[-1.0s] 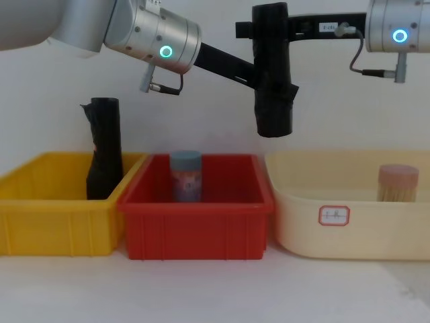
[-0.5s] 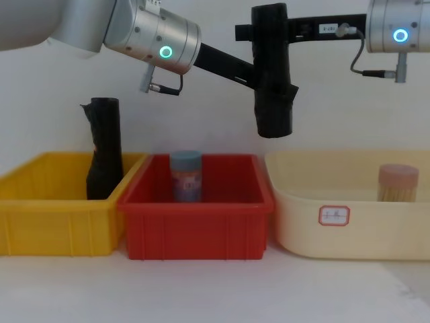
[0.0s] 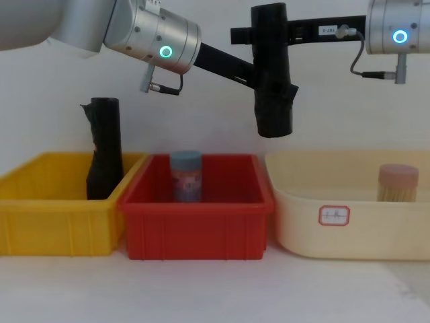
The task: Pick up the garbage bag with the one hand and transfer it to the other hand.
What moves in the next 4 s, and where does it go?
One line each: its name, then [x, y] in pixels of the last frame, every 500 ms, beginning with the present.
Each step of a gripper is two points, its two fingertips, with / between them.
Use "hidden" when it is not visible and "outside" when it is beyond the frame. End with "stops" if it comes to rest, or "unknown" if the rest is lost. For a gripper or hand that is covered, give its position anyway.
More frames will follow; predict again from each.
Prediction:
black garbage bag roll: [271, 71] [271, 71] [271, 71] [271, 71] [271, 71] [271, 71] [275, 72] [295, 76] [325, 79]
left gripper: [296, 94]/[290, 95] [296, 94]/[290, 95] [296, 94]/[290, 95] [296, 94]/[290, 95] [296, 94]/[290, 95] [296, 94]/[290, 95] [301, 96]/[289, 96] stops
right gripper: [231, 36]/[236, 38] [230, 36]/[236, 39] [232, 36]/[237, 38] [234, 36]/[238, 38] [234, 36]/[238, 38] [234, 36]/[238, 38] [237, 38]/[241, 40] [257, 44]/[259, 46] [286, 48]/[288, 50]

